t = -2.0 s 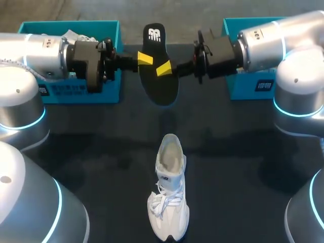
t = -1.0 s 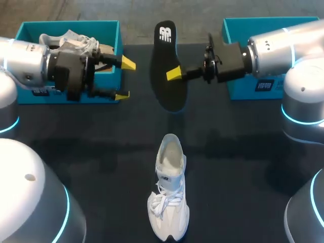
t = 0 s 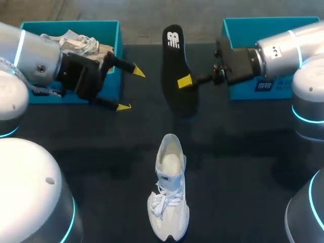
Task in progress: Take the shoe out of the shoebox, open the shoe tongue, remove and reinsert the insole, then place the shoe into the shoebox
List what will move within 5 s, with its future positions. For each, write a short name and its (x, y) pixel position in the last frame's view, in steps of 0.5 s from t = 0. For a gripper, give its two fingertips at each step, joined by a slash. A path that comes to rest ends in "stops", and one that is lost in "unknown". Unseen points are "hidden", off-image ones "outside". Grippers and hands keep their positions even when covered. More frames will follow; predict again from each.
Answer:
black insole with white logo: (179, 73) (186, 79) (188, 81) (190, 93) (189, 100) (186, 107) (184, 108) (182, 111) (179, 112) (177, 113) (174, 113)
robot's left gripper: (143, 77)/(130, 105) (137, 89)/(124, 117) (139, 88)/(125, 116) (144, 101)/(133, 128) (145, 114)/(135, 137) (148, 118)/(137, 140) (147, 122)/(137, 143) (149, 131)/(139, 151) (151, 136)/(140, 156) stops
robot's right gripper: (179, 86)/(180, 86) (186, 93)/(186, 93) (188, 95)/(188, 95) (190, 107)/(190, 107) (188, 115)/(188, 115) (185, 121)/(185, 120) (183, 121)/(183, 121) (180, 126)/(180, 125) (176, 126)/(177, 126) (174, 129)/(174, 128) (171, 130)/(171, 129)

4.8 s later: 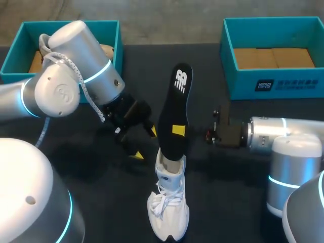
black insole with white logo: (176, 113) (172, 113) (168, 114) (167, 115) (169, 113) (170, 111) (171, 114) (171, 116) (171, 119) (172, 121) (172, 126)
robot's right gripper: (173, 129)/(173, 129) (168, 130)/(169, 130) (165, 131)/(165, 131) (164, 132)/(164, 131) (165, 131)/(165, 130) (168, 128)/(168, 127) (169, 129)/(170, 129) (169, 133)/(169, 133) (170, 136)/(170, 136) (169, 137)/(169, 137) (169, 141)/(169, 141)

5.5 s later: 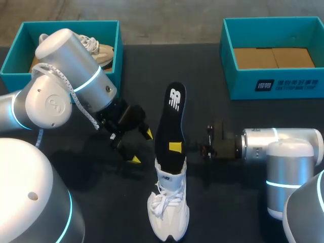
black insole with white logo: (172, 131) (172, 135) (172, 139) (171, 141) (168, 140) (164, 139) (167, 139) stops
robot's right gripper: (169, 147)/(169, 146) (169, 151)/(170, 151) (170, 156)/(170, 155) (170, 158)/(170, 157) (167, 158)/(167, 156) (164, 157)/(165, 154) (164, 156)/(165, 153) (163, 154)/(164, 150) (158, 150)/(159, 146) (156, 146)/(156, 143) (156, 145)/(156, 144)

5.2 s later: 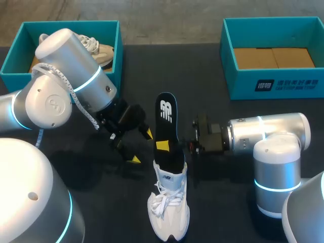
black insole with white logo: (169, 141) (169, 149) (169, 153) (169, 154) (169, 155) (170, 157) (170, 164) (170, 166) (171, 166) (172, 167) (172, 171)
robot's right gripper: (157, 146)/(157, 146) (159, 156)/(159, 156) (158, 161)/(158, 161) (156, 156)/(157, 153) (158, 150)/(158, 147) (160, 148)/(160, 147) (161, 155)/(162, 155) (160, 162)/(160, 161) (159, 154)/(160, 150) (161, 152)/(162, 149) (164, 150)/(164, 150)

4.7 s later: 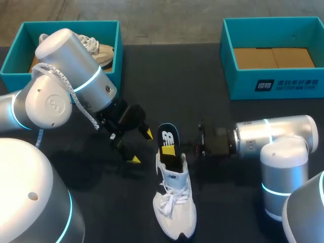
black insole with white logo: (172, 168) (172, 173) (172, 176) (172, 177) (172, 178) (173, 182) (173, 185) (173, 185) (174, 184) (174, 185) (174, 187)
robot's right gripper: (162, 151)/(163, 148) (165, 153)/(165, 153) (162, 159)/(162, 159) (162, 158)/(163, 156) (163, 148)/(164, 147) (166, 152)/(167, 151) (166, 158)/(167, 158) (163, 153)/(165, 149) (167, 147)/(167, 146) (167, 153)/(168, 153) (164, 156)/(166, 155)

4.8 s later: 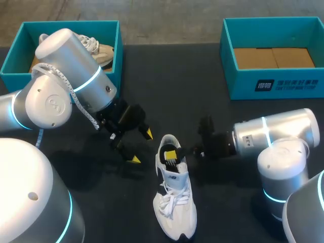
black insole with white logo: (174, 187) (174, 187) (174, 187) (174, 187) (174, 187) (177, 187) (180, 187) stops
white sneaker: (174, 188) (174, 187) (174, 187) (174, 187) (174, 187) (177, 186) (179, 185) stops
robot's left gripper: (149, 140)/(139, 161) (149, 140)/(139, 161) (149, 140)/(139, 161) (149, 140)/(139, 161) (149, 140)/(139, 161) (149, 140)/(139, 161) (149, 140)/(139, 161) (149, 140)/(139, 161) (149, 140)/(139, 161) (143, 136)/(134, 158) (135, 135)/(123, 156)
robot's right gripper: (166, 157)/(167, 157) (163, 152)/(166, 149) (165, 148)/(166, 147) (167, 152)/(168, 152) (163, 152)/(167, 149) (160, 149)/(166, 141) (161, 147)/(170, 136) (175, 141)/(188, 130) (176, 142)/(190, 131) (169, 149)/(183, 133) (160, 152)/(176, 136)

